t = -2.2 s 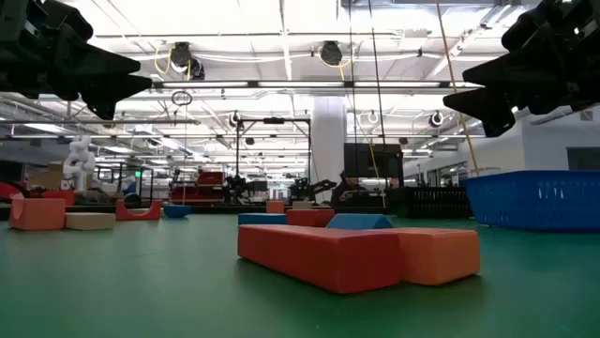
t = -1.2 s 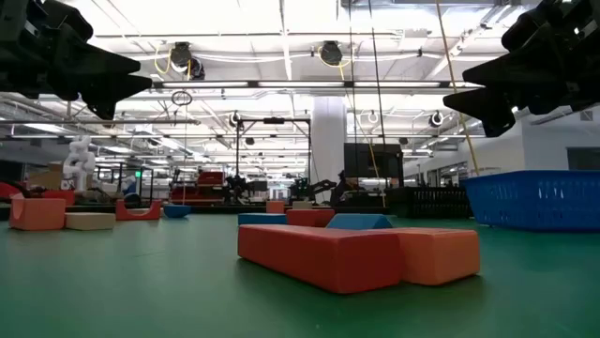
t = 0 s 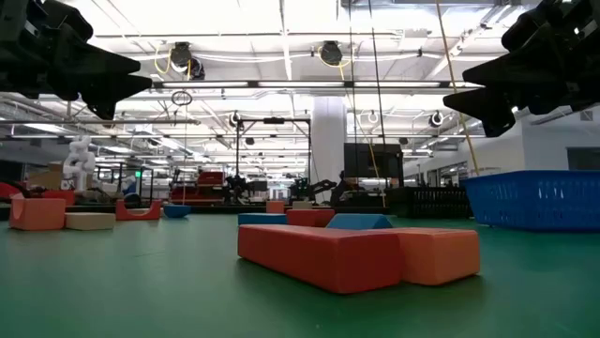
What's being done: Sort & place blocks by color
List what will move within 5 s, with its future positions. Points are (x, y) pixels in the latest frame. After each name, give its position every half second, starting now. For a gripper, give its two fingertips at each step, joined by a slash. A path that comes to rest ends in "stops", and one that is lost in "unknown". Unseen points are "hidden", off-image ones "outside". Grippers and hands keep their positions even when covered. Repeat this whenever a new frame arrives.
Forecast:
robot's left gripper: (151, 81)/(139, 66) (151, 81)/(139, 66) (151, 81)/(139, 66) (151, 81)/(139, 66) (151, 81)/(139, 66) (153, 80)/(142, 68) (148, 24)/(139, 6) (153, 37)/(146, 16) (164, 71)/(163, 53) (165, 76)/(166, 59) (165, 78)/(166, 61)
robot's right gripper: (468, 82)/(449, 104) (467, 79)/(449, 101) (462, 63)/(445, 85) (443, 19)/(430, 47) (392, 61)/(397, 78) (388, 63)/(392, 84) (371, 66)/(377, 90) (311, 104)/(325, 125) (296, 150)/(313, 169) (290, 174)/(311, 184) (292, 192)/(313, 200)

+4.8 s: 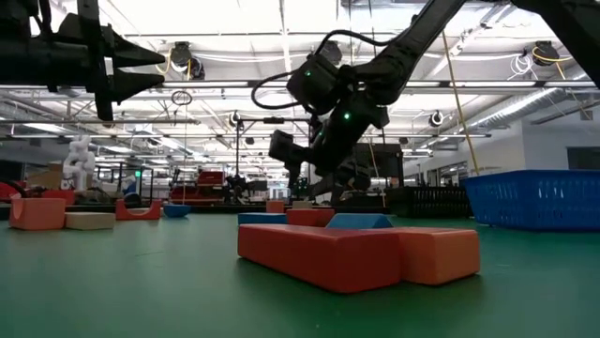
small beige block: (302, 207) (302, 207) (307, 199) (339, 168) (410, 177) hidden hidden hidden hidden hidden hidden
red arch block: (138, 211) (138, 211) (138, 211) (138, 211) (138, 211) (138, 211) (138, 211) (145, 211) (158, 211) (165, 211) (165, 211)
robot's left gripper: (165, 77)/(166, 60) (165, 80)/(167, 64) (166, 84)/(167, 69) (163, 69)/(165, 56) (169, 107)/(172, 92) (167, 153)/(171, 143) (142, 165)/(144, 163) (119, 186)/(126, 188) (125, 203)/(132, 207) (142, 198)/(149, 201) (149, 199)/(157, 200)
robot's right gripper: (292, 187)/(314, 195) (292, 207)/(314, 215) (295, 210)/(306, 213) (335, 154)/(345, 154) (406, 170)/(417, 168) (409, 192)/(429, 189) (391, 156)/(413, 158) (364, 115)/(383, 121) stops

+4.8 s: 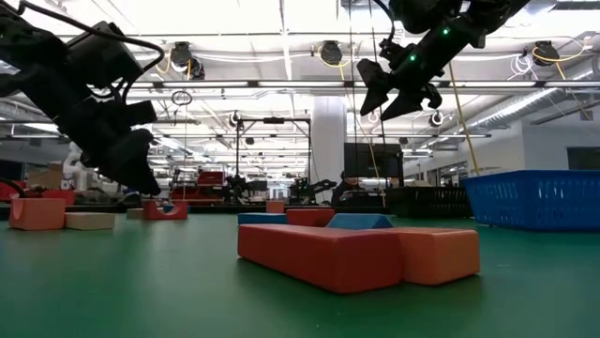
red arch block: (165, 211) (165, 211) (229, 212) (229, 212) (229, 212) (229, 212) (229, 212) (229, 212) (229, 212) (235, 206) (261, 174)
robot's left gripper: (152, 192)/(160, 193) (149, 212)/(158, 216) (162, 216)/(162, 216) (202, 186)/(204, 183) (216, 166)/(214, 170) (230, 153)/(223, 159) (246, 193)/(237, 201) (231, 208)/(215, 218) (228, 211)/(222, 213) (220, 218)/(219, 218) (259, 177)/(262, 174)
robot's right gripper: (362, 113)/(381, 118) (363, 114)/(381, 119) (363, 114)/(381, 119) (376, 138)/(396, 143) stops

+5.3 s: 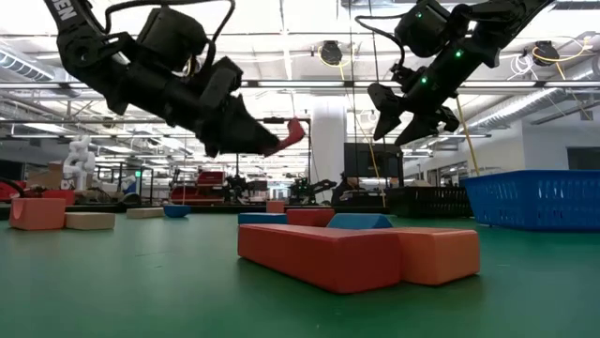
red arch block: (282, 140) (287, 116) (292, 93) (312, 73) (315, 86) (313, 93) (316, 96) (354, 115) (418, 137) (487, 160) (557, 182)
robot's left gripper: (275, 148)/(278, 142) (281, 121)/(285, 117) (284, 109)/(287, 104) (301, 86)/(305, 81) (303, 99)/(309, 94) (301, 104)/(306, 101) (302, 102)/(308, 96) (286, 116)/(298, 114) (274, 135)/(283, 137) (265, 147)/(274, 147) (246, 160)/(250, 166)
robot's right gripper: (375, 138)/(395, 143) (366, 125)/(387, 141) (318, 34)/(325, 66) (311, 49)/(320, 84) (303, 59)/(313, 97) (307, 79)/(313, 96) (311, 91)/(317, 107) (342, 117)/(351, 131) (472, 110)/(489, 121) (528, 135)/(564, 146) (491, 105)/(539, 132)

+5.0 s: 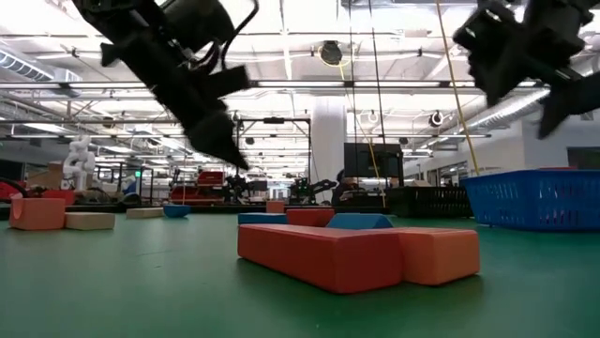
orange arch block: (37, 214) (37, 214) (37, 214) (31, 208) (29, 211) (27, 213) (25, 214) (37, 200) (101, 146) hidden hidden
beige rectangular block: (90, 221) (90, 221) (90, 221) (111, 221) (116, 220) (121, 220) stops
robot's left gripper: (246, 160)/(250, 166) (126, 182)/(116, 184) (54, 186)/(20, 188) (62, 205)/(23, 211) (70, 214)/(37, 221) (48, 212)/(11, 220) (55, 214)/(26, 221) (46, 214)/(29, 219) (139, 99)/(128, 85) outside outside
robot's right gripper: (491, 105)/(539, 132) (415, 46)/(438, 91) (420, 73)/(440, 115) (423, 86)/(442, 128) (418, 77)/(434, 120) (414, 70)/(429, 115) (414, 69)/(429, 114) (415, 65)/(428, 111) (413, 63)/(426, 109) (410, 68)/(420, 111) (405, 68)/(415, 111)

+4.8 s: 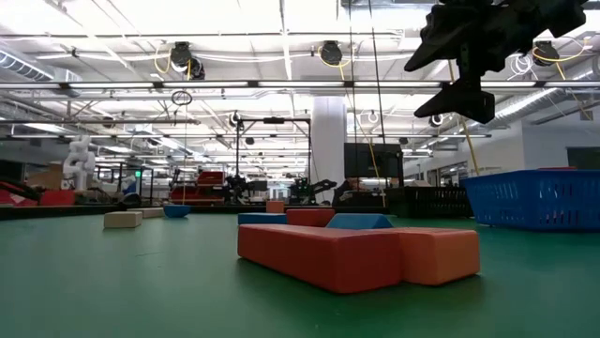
blue rectangular block: (263, 223) (263, 223) (263, 223) (263, 223) (263, 223) (266, 212) (269, 195) (350, 129) hidden hidden hidden
robot's left gripper: outside outside (47, 81)/(26, 53) (70, 85)/(53, 61) (73, 84)/(49, 62) (75, 83)/(48, 63) (89, 82)/(67, 63) (136, 80)/(130, 68) (168, 94)/(167, 90) (158, 127)/(158, 126) (134, 168)/(143, 169)
robot's right gripper: (406, 70)/(416, 112) (376, 64)/(387, 104) (322, 124)/(336, 149) (277, 186)/(300, 189) (267, 191)/(295, 198) (259, 224)/(288, 224) (266, 225)/(277, 226) (332, 126)/(339, 140) outside outside outside

